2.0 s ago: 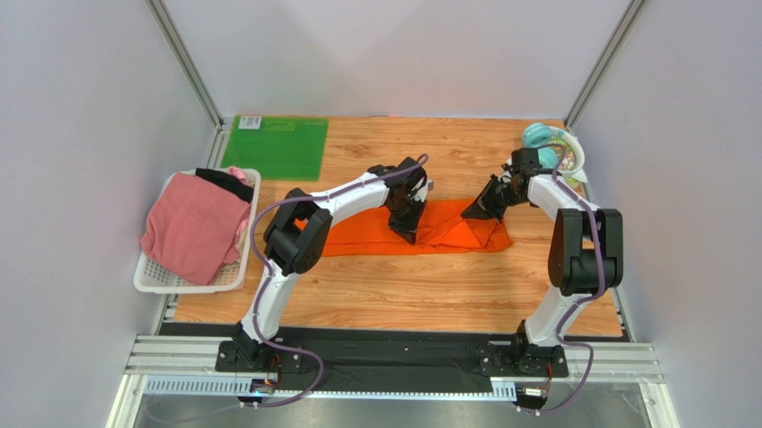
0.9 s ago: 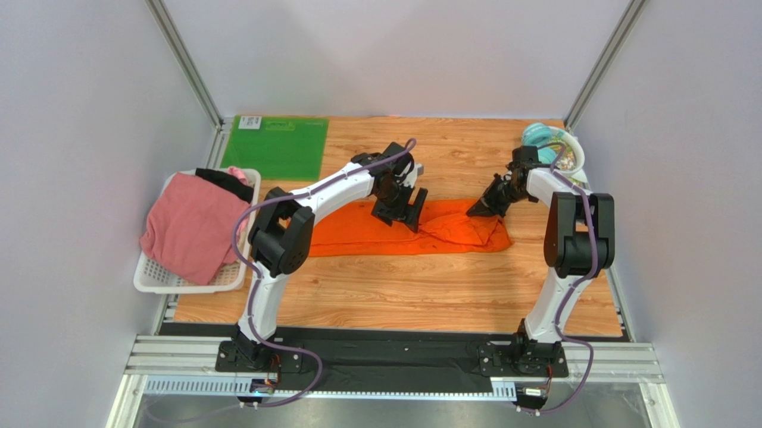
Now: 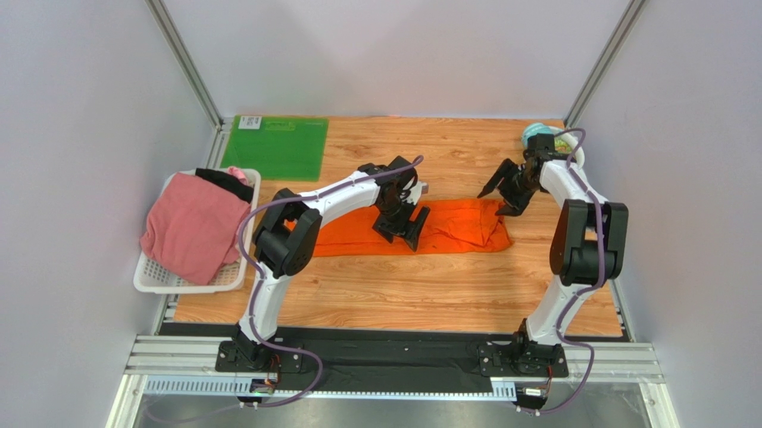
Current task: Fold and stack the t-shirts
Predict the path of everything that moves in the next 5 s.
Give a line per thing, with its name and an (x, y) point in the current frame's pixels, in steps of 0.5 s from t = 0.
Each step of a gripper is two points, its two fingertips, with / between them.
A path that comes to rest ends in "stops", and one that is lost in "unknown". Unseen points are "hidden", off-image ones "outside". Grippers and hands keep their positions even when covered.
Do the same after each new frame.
robot's left gripper: (393, 241)/(415, 249) (337, 201)/(356, 216) (325, 200)/(340, 216) (310, 201)/(323, 215) (311, 212)/(320, 222) (311, 228)/(317, 236) (340, 254)/(345, 263) (358, 264)/(363, 273) (370, 255)/(375, 262) (299, 199)/(309, 204) (287, 203)/(298, 206)
robot's right gripper: (480, 197)/(497, 213) (477, 216)/(489, 223) (490, 235)/(490, 235) (496, 240)/(496, 240) (497, 237)/(497, 237) (490, 217)/(490, 217) (475, 187)/(476, 187) (465, 168)/(465, 168) (456, 129)/(481, 144) (366, 221)/(396, 225) (385, 208)/(415, 214)

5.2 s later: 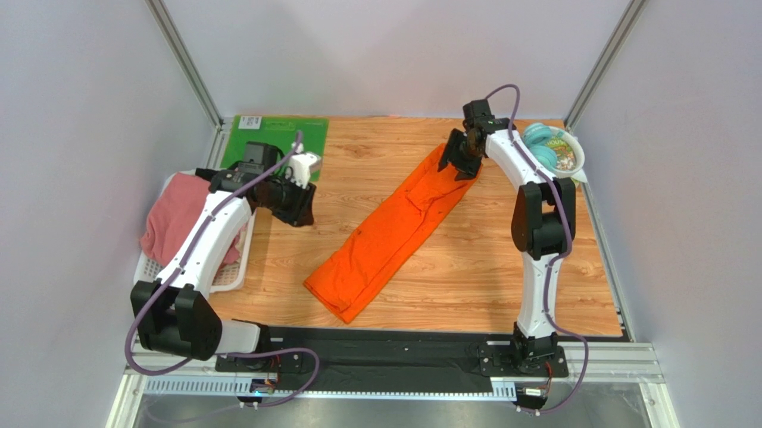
orange t-shirt: (394, 233) (394, 233) (394, 232) (397, 228) (406, 227) (414, 230) stops
robot's left gripper: (305, 217)/(313, 223) (332, 260)/(338, 267) (345, 266)/(350, 274) (361, 268)/(364, 276) (389, 273)/(392, 280) (403, 287)/(406, 293) (421, 264)/(425, 271) (359, 211)/(378, 235) (364, 284)/(371, 298) (370, 305)/(379, 318) (369, 308)/(382, 322)
robot's right gripper: (439, 172)/(455, 179) (454, 187)/(454, 187) (466, 184)/(466, 184) (460, 174)/(460, 174) (451, 166)/(451, 166) (446, 159)/(446, 159) (447, 153)/(449, 158) (452, 156)/(480, 173) (422, 298)/(451, 302) (436, 319)/(460, 326) (426, 311)/(447, 319)

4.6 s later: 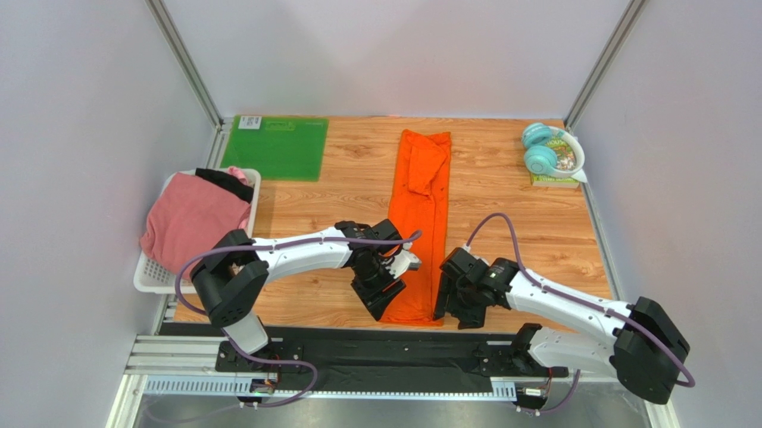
robot's left gripper: (370, 306)/(379, 319) (369, 308)/(382, 323) (371, 307)/(385, 322) (372, 306)/(389, 324) (376, 316)/(391, 333) (373, 317)/(385, 330) (372, 315)/(385, 325) (377, 318)/(385, 324) (382, 323)/(382, 323) (385, 321)/(385, 321) (378, 337)/(378, 337)
robot's right gripper: (435, 318)/(459, 325) (426, 311)/(446, 319) (425, 307)/(443, 314) (431, 315)/(449, 322) (433, 315)/(448, 321) (430, 315)/(442, 320) (434, 319)/(442, 322) (435, 319)/(440, 321) (437, 320)/(437, 320) (439, 321)/(439, 321) (446, 324)/(446, 324)

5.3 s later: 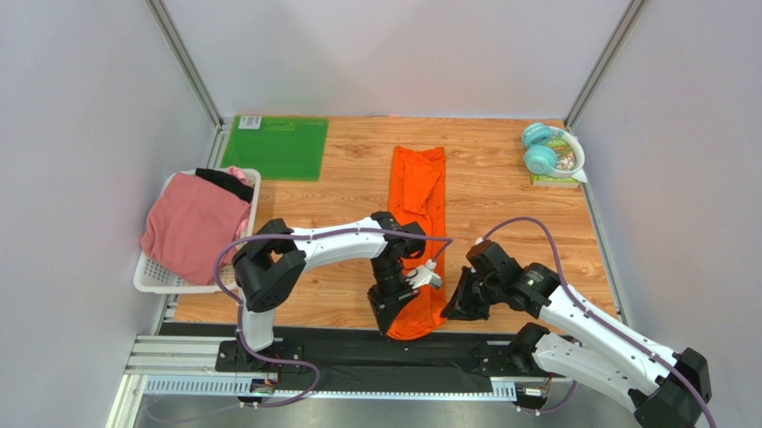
orange t-shirt: (418, 243) (417, 224) (418, 216) (417, 212) stops
robot's left gripper: (384, 333)/(384, 333) (386, 295)/(386, 295) (395, 243)/(395, 243) (392, 237)/(392, 237) (390, 220)/(390, 220) (393, 214)/(393, 214) (374, 218)/(385, 223) (365, 195)/(385, 205) (357, 200)/(377, 208) (375, 211)/(394, 220) (382, 224)/(400, 235)
robot's right gripper: (444, 316)/(444, 316) (440, 280)/(440, 280) (447, 257)/(447, 257) (445, 232)/(445, 232) (442, 230)/(442, 230) (441, 211)/(441, 211) (439, 217)/(440, 218) (439, 182)/(454, 192) (411, 228)/(423, 234) (405, 231)/(413, 234) (404, 204)/(410, 207)

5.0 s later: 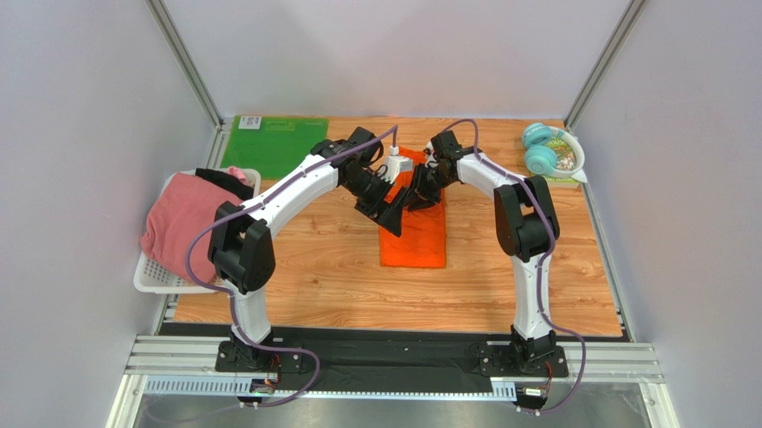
robot's left gripper: (383, 224)/(401, 235) (379, 227)/(397, 239) (377, 215)/(395, 229) (377, 211)/(395, 224) (383, 214)/(399, 228) (392, 235)/(408, 247) (386, 257)/(401, 269) (369, 268)/(389, 280) (377, 257)/(399, 266) stops
robot's right gripper: (404, 206)/(410, 209) (409, 186)/(414, 190) (393, 182)/(398, 185) (385, 206)/(390, 210) (400, 193)/(406, 199) (418, 206)/(423, 212) (429, 197)/(438, 205) (445, 265)/(454, 274) (443, 257)/(452, 264) (443, 256)/(448, 260) (442, 255)/(446, 258)

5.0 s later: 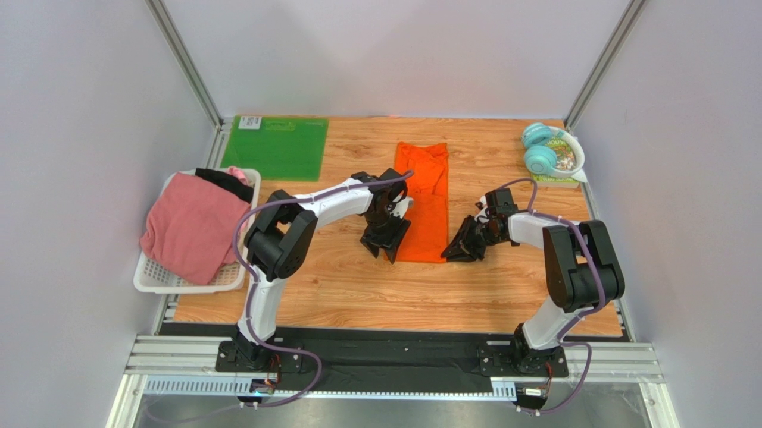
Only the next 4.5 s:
orange t-shirt: (420, 203) (420, 203) (420, 204) (415, 212) (412, 237) (411, 241) (407, 236) (406, 230) (405, 217) (408, 208)
robot's left gripper: (378, 257)/(394, 263) (382, 258)/(390, 261) (389, 262)/(389, 262) (384, 264)/(384, 264) (381, 290)/(381, 290) (382, 285)/(382, 285) (375, 248)/(375, 248) (382, 216)/(382, 216) (384, 202)/(384, 202) (387, 180)/(387, 180)
robot's right gripper: (442, 255)/(446, 258) (442, 256)/(444, 258) (443, 257)/(443, 257) (444, 261)/(444, 261) (449, 282)/(449, 282) (451, 268)/(451, 268) (445, 251)/(445, 251) (436, 223)/(436, 223) (439, 208)/(439, 208) (439, 193)/(439, 193)

